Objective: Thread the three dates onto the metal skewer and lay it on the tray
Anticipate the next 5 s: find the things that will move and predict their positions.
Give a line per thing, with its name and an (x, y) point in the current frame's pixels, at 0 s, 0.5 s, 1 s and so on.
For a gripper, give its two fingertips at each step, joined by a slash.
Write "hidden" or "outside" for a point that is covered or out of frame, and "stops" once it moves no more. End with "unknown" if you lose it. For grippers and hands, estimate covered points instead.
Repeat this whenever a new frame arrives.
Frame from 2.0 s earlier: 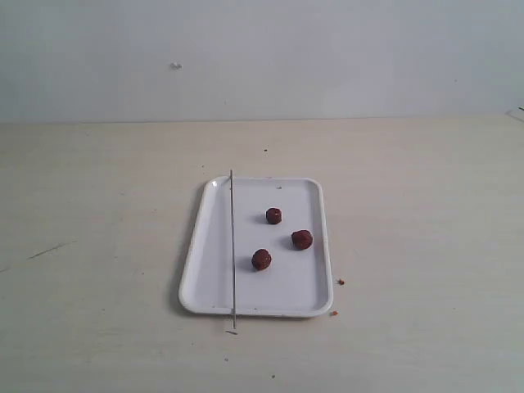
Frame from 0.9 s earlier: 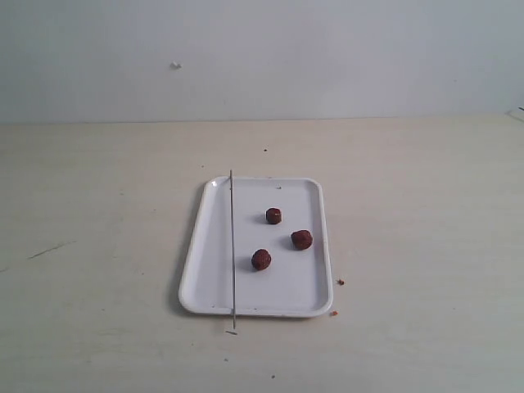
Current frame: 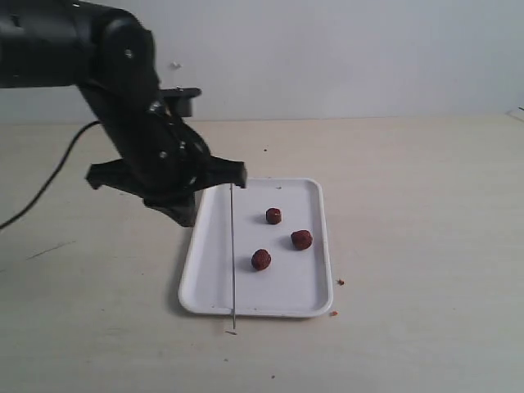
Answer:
thin metal skewer: (232, 249) (232, 249) (232, 249) (230, 249) (193, 227) (156, 206) (111, 246) (96, 283) (94, 278) (103, 280) (93, 311)
robot's left gripper: (191, 222)/(192, 221) (221, 253)/(254, 254) (219, 278)/(252, 279) (233, 278)/(237, 278) (231, 240)/(234, 240) (168, 197)/(171, 197) (66, 323)/(68, 325) (54, 337)/(56, 339) (40, 323)/(42, 325) (63, 318)/(64, 320) (48, 361)/(50, 363)
robot's right gripper: outside outside outside outside outside outside outside outside outside outside (349, 166)/(349, 165)

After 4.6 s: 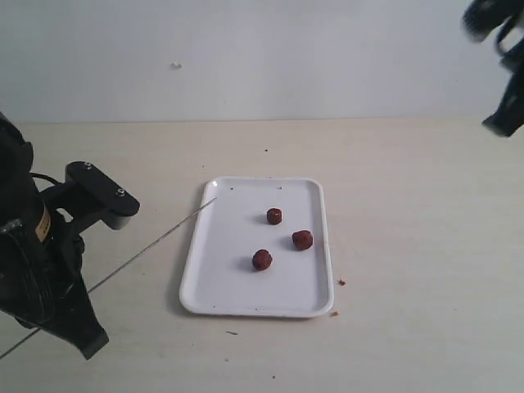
thin metal skewer: (105, 281) (89, 319) (80, 342) (81, 342) (83, 341) (84, 340) (85, 340) (97, 330) (116, 314) (124, 310) (119, 303)
robot's left gripper: (67, 322)/(68, 324) (44, 365)/(46, 367) outside (36, 391)/outside (40, 391)/(42, 391) (43, 389)/(44, 391) (43, 389)/(45, 391) (48, 384)/(50, 386) (78, 361)/(79, 363) (92, 356)/(93, 358) (88, 344)/(90, 346)
robot's right gripper: (498, 69)/(499, 68) (327, 165)/(327, 164) (275, 211)/(254, 179) (278, 254)/(251, 230) (279, 261)/(252, 241) (276, 267)/(249, 247) (270, 264)/(251, 250) (264, 258)/(249, 245) (240, 214)/(227, 200) (240, 209)/(228, 195) (243, 213)/(230, 199)

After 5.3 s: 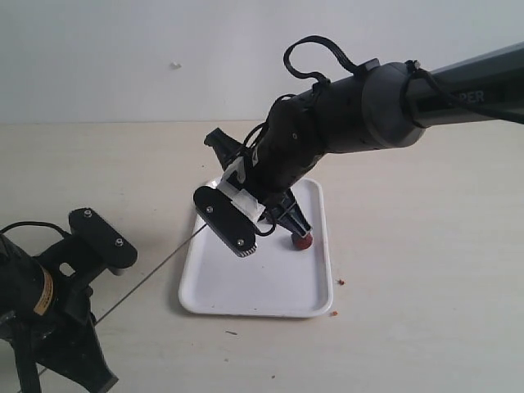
thin metal skewer: (119, 303) (119, 303) (120, 303) (137, 281) (154, 259) (156, 254) (158, 250) (127, 272) (108, 287) (106, 289) (106, 290)
dark red date: hidden hidden hidden hidden hidden hidden (209, 205) (182, 229) (165, 246) stops
robot's left gripper: (89, 343)/(91, 345) (89, 343)/(91, 345) (91, 342)/(93, 343) (116, 317)/(118, 319) (137, 285)/(138, 287) (149, 272)/(150, 274) (139, 279)/(141, 280) (105, 303)/(106, 305) (86, 315)/(87, 317) stops
robot's right gripper: (243, 213)/(230, 199) (242, 213)/(230, 198) (230, 211)/(218, 196) (226, 219)/(213, 204) (220, 224)/(206, 205) (231, 231)/(199, 184) (224, 184)/(200, 127) (286, 174)/(276, 123) (302, 210)/(297, 172) (305, 219)/(295, 189) (309, 235)/(293, 200)

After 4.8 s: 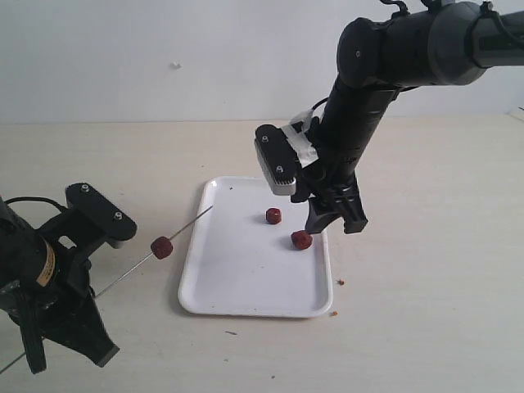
thin metal skewer: (106, 290) (106, 291) (106, 291) (106, 291) (106, 291) (106, 291) (108, 290) (125, 275) (151, 253) (141, 220) (144, 189)
dark red date: (161, 247) (161, 248) (161, 248) (161, 248) (161, 248) (161, 248) (164, 246) (176, 229) (192, 203) (173, 169) (172, 138)
robot's left gripper: (84, 319)/(86, 320) (86, 320)/(87, 322) (86, 320)/(87, 322) (86, 320)/(87, 322) (86, 320)/(87, 322) (86, 320)/(87, 322) (88, 319)/(89, 320) (96, 313)/(98, 315) (135, 290)/(137, 292) (136, 258)/(138, 259) (139, 221)/(141, 222)
robot's right gripper: (311, 233)/(296, 201) (310, 252)/(294, 218) (312, 255)/(296, 222) (309, 259)/(294, 229) (311, 255)/(298, 230) (311, 253)/(300, 231) (310, 251)/(303, 236) (296, 211)/(292, 194) (193, 104)/(209, 103) (204, 73)/(218, 85) (212, 71)/(225, 84)

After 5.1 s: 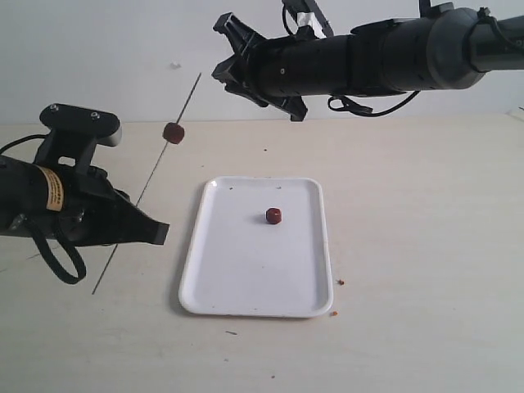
thin metal skewer: (147, 183) (159, 197) (164, 195) (163, 197) (153, 185) (153, 182) (162, 184) (165, 184) (162, 180) (163, 171) (173, 147)
dark red date: (174, 133) (189, 146) (194, 144) (193, 147) (180, 135) (179, 132) (190, 134) (193, 133) (189, 130) (187, 120) (194, 100)
robot's left gripper: (138, 222)/(140, 222) (145, 238)/(147, 239) (154, 233)/(156, 234) (150, 237)/(152, 237) (144, 222)/(146, 222) (142, 221)/(144, 222) (155, 225)/(157, 225) (155, 224)/(157, 224) (150, 219)/(152, 220) (154, 211)/(156, 212) (166, 180)/(168, 180)
robot's right gripper: (213, 70)/(226, 84) (215, 61)/(228, 76) (207, 61)/(220, 76) (210, 61)/(223, 75) (211, 64)/(224, 78) (211, 62)/(224, 76) (214, 61)/(227, 75) (209, 60)/(222, 74) (207, 56)/(220, 70) (196, 55)/(209, 69) (185, 61)/(199, 74)

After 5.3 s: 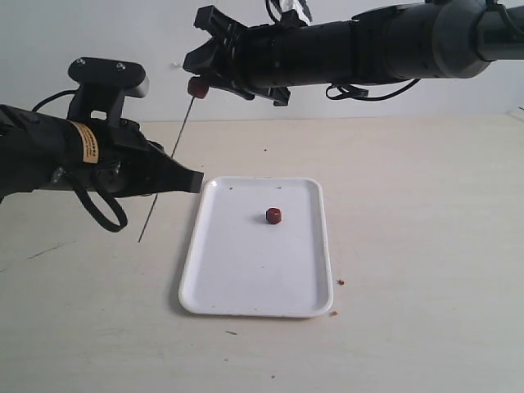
thin metal skewer: (181, 130) (184, 128) (170, 139) (146, 157) (123, 171) (103, 171) stops
dark red date: (198, 87) (199, 94) (186, 107) (164, 125) (145, 140) (124, 140) stops
dark red date: hidden hidden hidden (169, 110) (160, 117) (139, 117) stops
robot's left gripper: (176, 172)/(178, 172) (179, 168)/(181, 169) (154, 176)/(156, 176) (130, 197)/(131, 197) (112, 206)/(114, 207) (88, 202)/(90, 203) stops
robot's right gripper: (181, 62)/(200, 79) (172, 58)/(208, 86) (188, 46)/(227, 71) (241, 114)/(283, 104) (284, 181)/(306, 150) (294, 203)/(287, 165) (284, 228)/(277, 194) (280, 222)/(275, 191) (281, 234)/(277, 205) (279, 234)/(276, 210) (273, 227)/(272, 211)

